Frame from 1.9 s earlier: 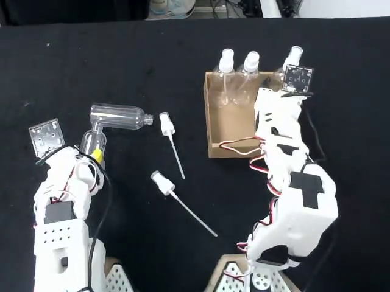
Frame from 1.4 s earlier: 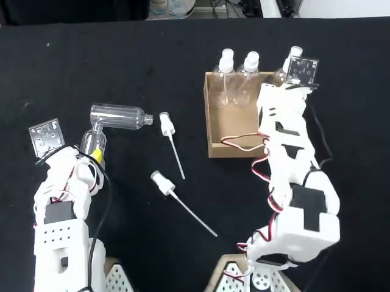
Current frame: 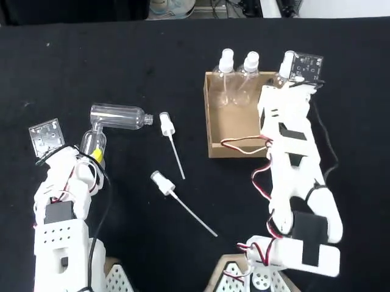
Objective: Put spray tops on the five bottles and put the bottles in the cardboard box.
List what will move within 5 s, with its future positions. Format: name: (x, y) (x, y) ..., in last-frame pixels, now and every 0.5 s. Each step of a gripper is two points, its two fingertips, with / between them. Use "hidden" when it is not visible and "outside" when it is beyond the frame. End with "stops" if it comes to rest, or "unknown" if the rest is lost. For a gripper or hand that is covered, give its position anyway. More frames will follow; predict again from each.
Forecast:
clear plastic bottle: (93, 155) (93, 155) (93, 155) (93, 155) (94, 155) (100, 155) (106, 156) (109, 156) (104, 159) (104, 159) (110, 174)
left gripper: (98, 150)/(92, 152) (98, 150)/(92, 152) (98, 150)/(92, 152) (95, 149)/(88, 152) (82, 147)/(74, 151) (90, 151)/(75, 159) (97, 154)/(76, 167) (99, 153)/(75, 169) (85, 133)/(63, 152) (94, 113)/(73, 129) (113, 134)/(90, 153)
right gripper: (272, 75)/(298, 78) (280, 83)/(298, 85) (299, 93)/(310, 94) (284, 109)/(293, 109) (201, 131)/(208, 127) (179, 140)/(186, 135) (157, 148)/(164, 143) (139, 155)/(146, 149) (141, 153)/(148, 146) stops

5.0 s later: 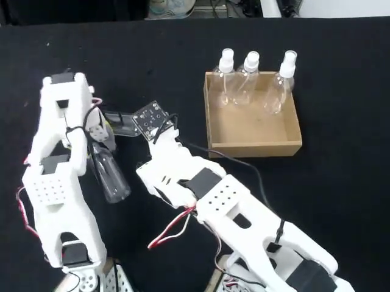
clear plastic bottle: (110, 174) (113, 179) hidden hidden (113, 179) (135, 174) (193, 170) (245, 174) (277, 181) (309, 189) (307, 190)
white spray top with tube: hidden hidden hidden (175, 195) (175, 195) (175, 195) (175, 195) (175, 195) (175, 195) (175, 195) (149, 206)
left gripper: (113, 134)/(90, 153) (118, 134)/(89, 153) outside outside outside outside (74, 161)/(54, 174) (96, 163)/(75, 177) (131, 168)/(111, 181) (167, 173)/(147, 186) (145, 180)/(132, 184)
right gripper: (141, 153)/(149, 147) (141, 153)/(149, 147) (124, 165)/(138, 153) (106, 177)/(127, 160) (100, 180)/(121, 167) (120, 172)/(140, 158) (176, 167)/(198, 153) (228, 171)/(251, 157) (260, 177)/(283, 164) (292, 184)/(316, 171) (290, 185)/(313, 172)

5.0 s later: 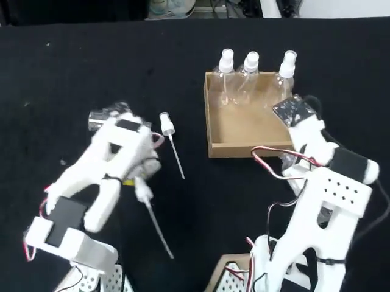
clear plastic bottle: (307, 190) (264, 178) (251, 178) (250, 173) (208, 186) (152, 204) (153, 206) (153, 206) (148, 200) (130, 175) (129, 171)
white spray top with tube: (149, 206) (68, 179) (64, 197) (66, 200) (51, 192) hidden (28, 214) (32, 212) (27, 203) (27, 164) (64, 122)
left gripper: (145, 180)/(132, 184) (80, 149)/(69, 156) (74, 172)/(63, 178) (86, 181)/(73, 186) (65, 167)/(55, 173) (31, 182)/(21, 189) (41, 199)/(30, 203) (51, 201)/(39, 204) (40, 185)/(29, 190) (33, 137)/(22, 142) (64, 86)/(51, 95)
right gripper: (290, 185)/(313, 172) (249, 174)/(271, 161) (235, 174)/(257, 160) (233, 171)/(257, 157) (191, 186)/(213, 167) (138, 206)/(155, 186) (138, 207)/(156, 187) (138, 207)/(156, 187) (133, 202)/(151, 181) (112, 179)/(131, 155) (110, 176)/(130, 152)

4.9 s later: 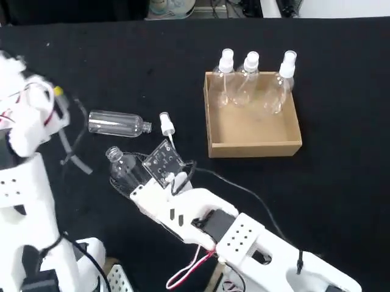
clear plastic bottle: (129, 172) (130, 170) (131, 168) (131, 168) (131, 168) (132, 166) (132, 164) (132, 165) (132, 166) (132, 166) (136, 163)
white spray top with tube: (62, 127) (75, 103) (87, 87) (96, 98) (108, 110) (116, 119) (120, 129) (122, 142) (122, 149) (122, 150) (126, 147)
left gripper: (60, 89)/(48, 97) (80, 75)/(66, 83) (99, 66)/(83, 74) (109, 78)/(93, 85) (121, 91)/(105, 96) (128, 101)/(113, 105) (136, 110)/(117, 112) (139, 121)/(112, 123) (136, 121)/(103, 124) (104, 110)/(71, 115) (87, 107)/(56, 113)
right gripper: (110, 176)/(130, 153) (111, 174)/(131, 151) (112, 173)/(133, 150) (112, 172)/(133, 149) (112, 173)/(133, 149) (112, 172)/(135, 148) (114, 170)/(138, 146) (112, 169)/(137, 145) (112, 168)/(136, 144) (113, 169)/(135, 145) (116, 166)/(139, 143)

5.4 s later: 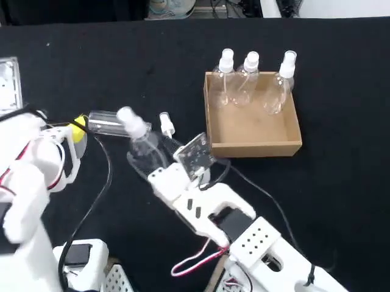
clear plastic bottle: (149, 153) (195, 147) (267, 133) (338, 120) (355, 117) (362, 117) (364, 119) (362, 122) (360, 124) (358, 129) (360, 128)
white spray top with tube: (140, 133) (190, 121) (270, 107) (351, 93) (368, 92) (373, 94) (374, 98) (371, 102) (368, 106) (366, 114) (368, 113)
left gripper: (82, 117)/(54, 122) (98, 135)/(85, 137) (106, 140)/(95, 142) (113, 146)/(105, 147) stops
right gripper: (127, 154)/(154, 132) (177, 139)/(207, 127) (250, 121)/(283, 120) (324, 103)/(359, 113) (341, 99)/(375, 112) (348, 100)/(380, 114) (351, 102)/(382, 117) (350, 104)/(380, 119) (350, 105)/(379, 121) (348, 109)/(378, 127) (346, 106)/(381, 127)

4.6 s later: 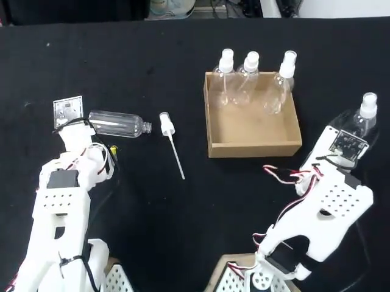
white spray top with tube: (366, 116) (369, 113) (371, 114) (374, 116) (373, 115) (371, 111) (370, 111) (372, 113) stops
right gripper: (347, 110)/(378, 128) (346, 105)/(382, 126) (350, 101)/(388, 123) (352, 102)/(389, 125) (350, 103)/(387, 125) (345, 108)/(381, 126) (345, 108)/(382, 126) (349, 105)/(385, 125) (352, 102)/(389, 123) (355, 103)/(386, 122) (356, 105)/(385, 122)

